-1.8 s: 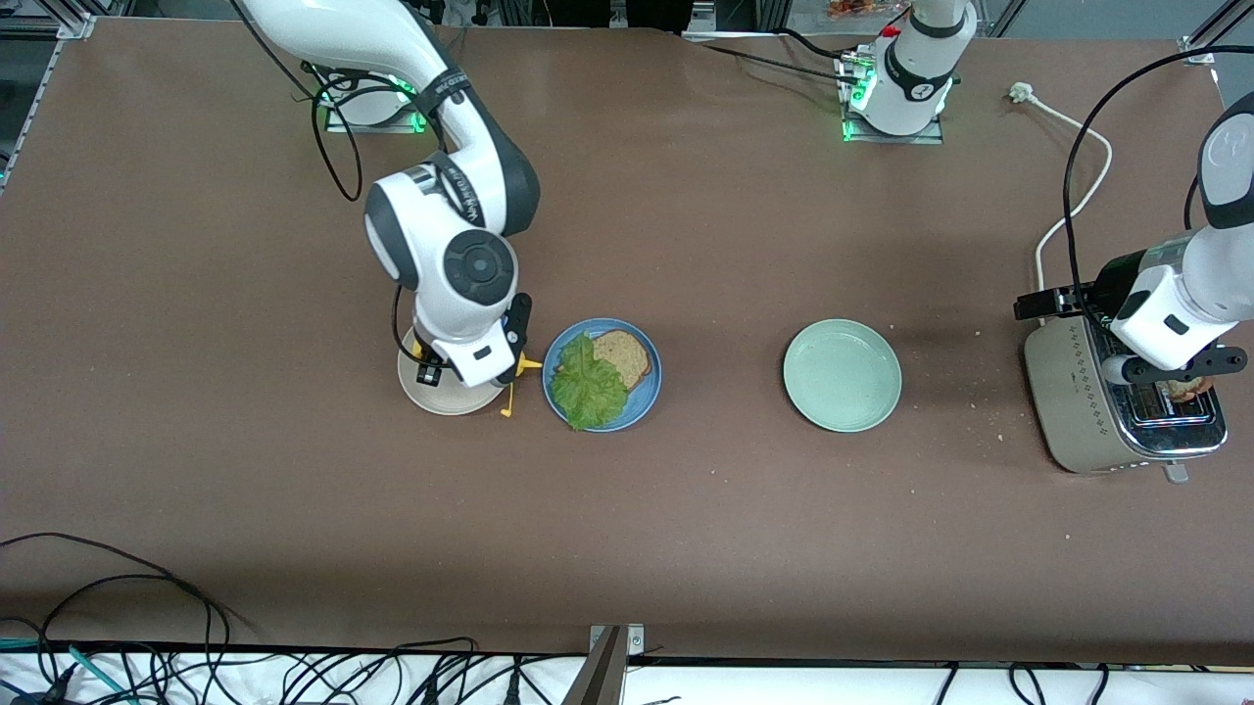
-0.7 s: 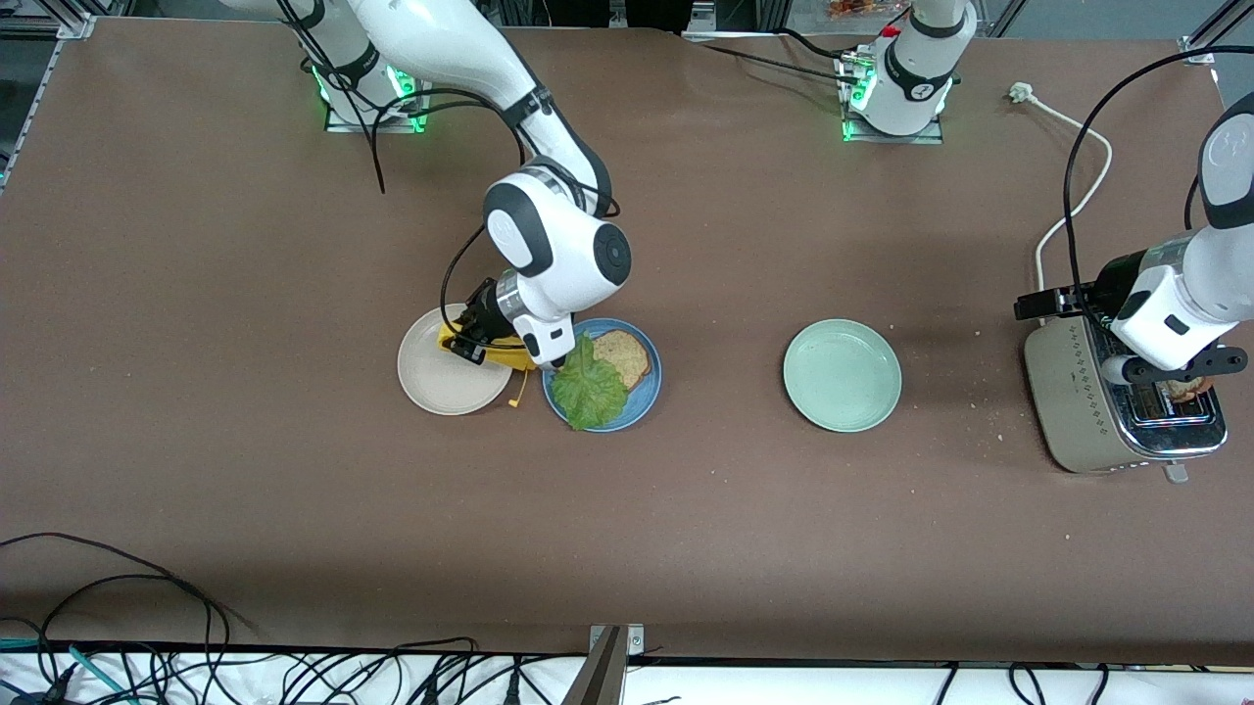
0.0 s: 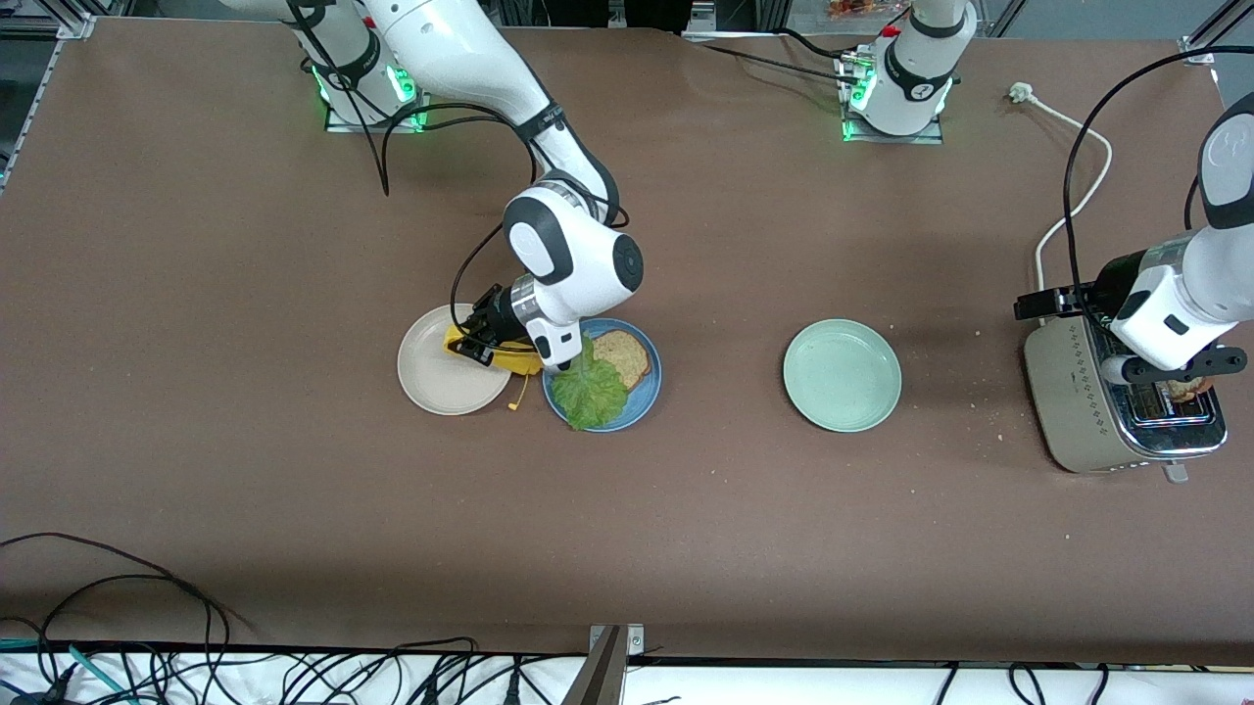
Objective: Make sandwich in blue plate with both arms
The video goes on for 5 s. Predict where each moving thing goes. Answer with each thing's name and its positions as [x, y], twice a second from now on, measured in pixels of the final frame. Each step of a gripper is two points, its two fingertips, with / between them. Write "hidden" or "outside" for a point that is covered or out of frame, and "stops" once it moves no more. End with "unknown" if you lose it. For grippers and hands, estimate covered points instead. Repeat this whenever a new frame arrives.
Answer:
yellow mustard bottle: [502, 354] [495, 360] [473, 353] [418, 354] [379, 356] [359, 360] stops
robot's right gripper: [450, 349]/[455, 334] [445, 353]/[451, 338] [423, 344]/[430, 327] [396, 348]/[402, 330] [361, 357]/[362, 339] [347, 366]/[343, 348] [362, 374]/[357, 358] [375, 376]/[370, 361] [374, 379]/[369, 361] [357, 408]/[344, 361] [310, 427]/[298, 379]

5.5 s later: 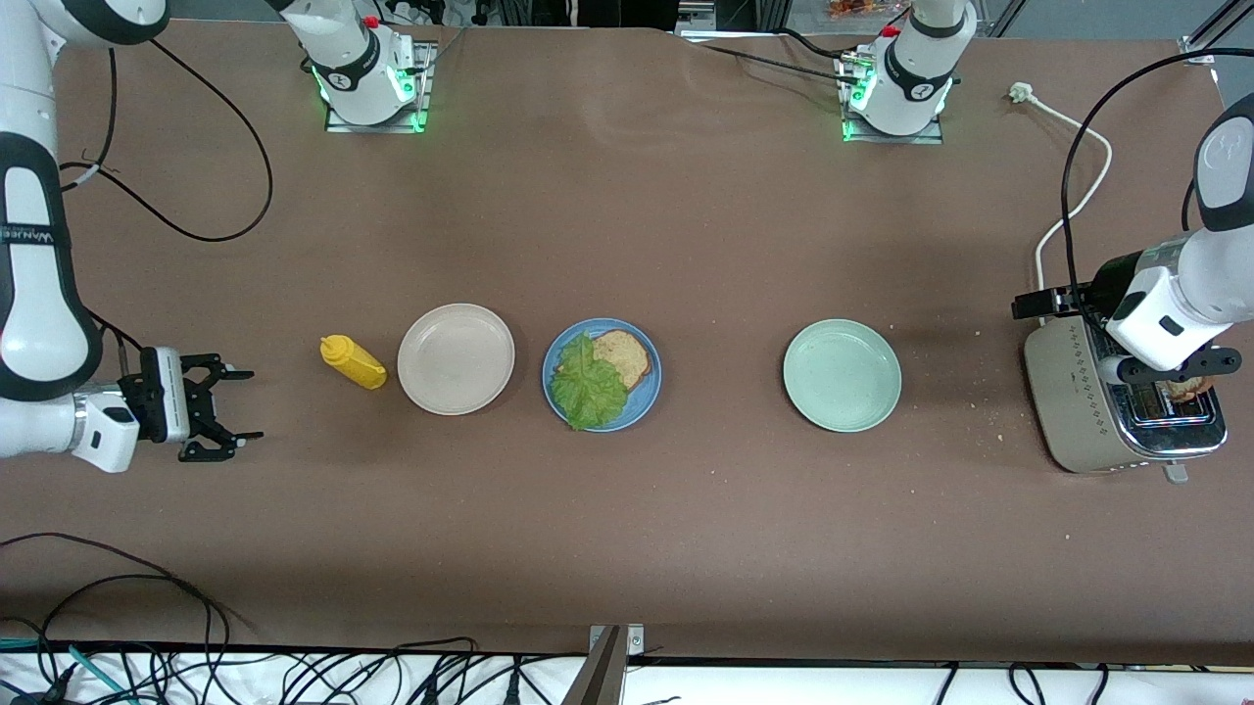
toasted bread slice: [1180, 362] [1180, 362] [1180, 362] [1180, 362] [1182, 363] [1186, 366] [1189, 368] [1173, 366] [1115, 355] [1057, 343] [952, 343]
robot's left gripper: [1017, 309]/[1083, 303] [1017, 309]/[1083, 303] [1038, 309]/[1107, 304] [1150, 295]/[1228, 294] [1180, 325]/[1252, 324] [1162, 339]/[1224, 337] [1183, 339]/[1208, 338] [1207, 352]/[1217, 352] [1252, 327]/outside [1186, 298]/[1194, 297] [960, 302]/[965, 300]
robot's right gripper: [260, 432]/[251, 377] [232, 423]/[236, 361] [207, 404]/[236, 342] [203, 370]/[257, 322] [205, 335]/[276, 311] [143, 327]/[216, 316] [134, 296]/[209, 288] [114, 266]/[192, 257] [99, 260]/[181, 252] [106, 262]/[190, 254] [109, 262]/[193, 254]

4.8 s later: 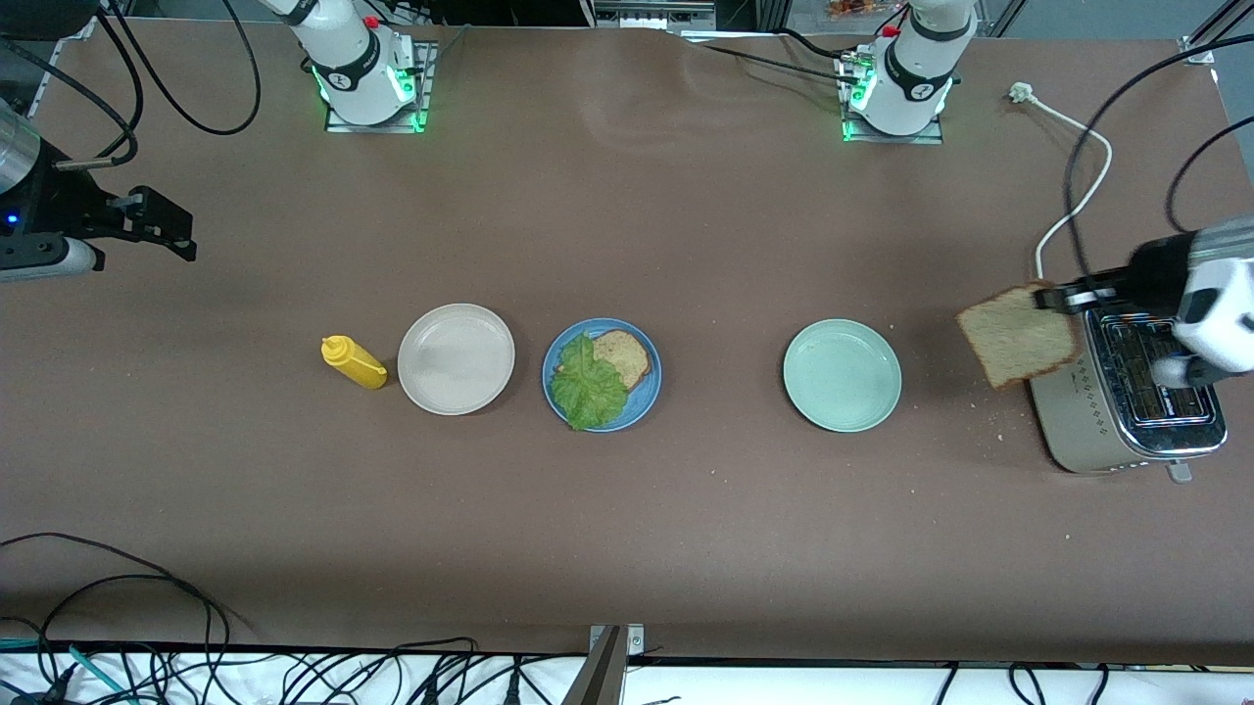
toasted bread slice: [1019, 335] [822, 359] [659, 387] [625, 391] [596, 394] [583, 392] [596, 383] stops
robot's left gripper: [1034, 298]/[1040, 296] [831, 322]/[837, 319] [659, 353]/[664, 350] [594, 363]/[598, 360] [570, 357]/[574, 354] [581, 355]/[585, 352] [611, 346]/[615, 343] [610, 344]/[629, 328] [619, 346]/[657, 312] [708, 329]/[754, 289] [882, 344]/[942, 313]

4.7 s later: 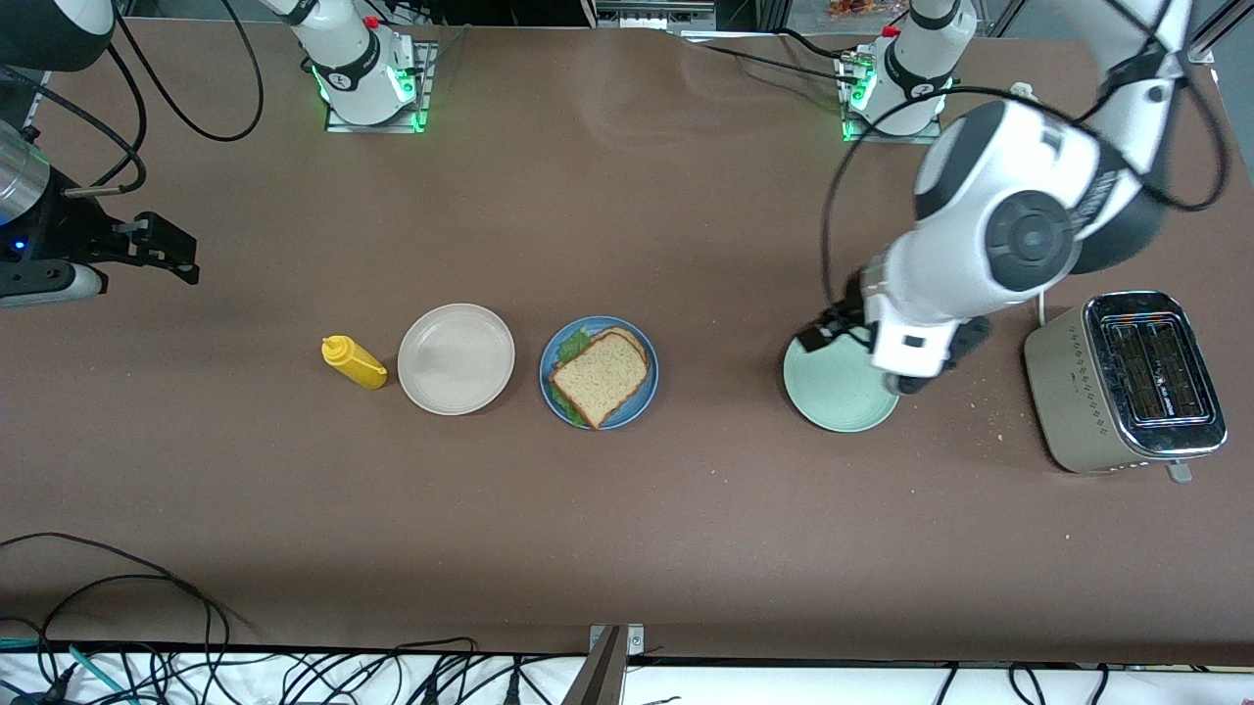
robot's left gripper: [803, 332]/[855, 295] [930, 351]/[992, 328] [1001, 348]/[1066, 340] [1021, 350]/[1082, 346] [1016, 359]/[1081, 354] [1014, 355]/[1080, 351] stops

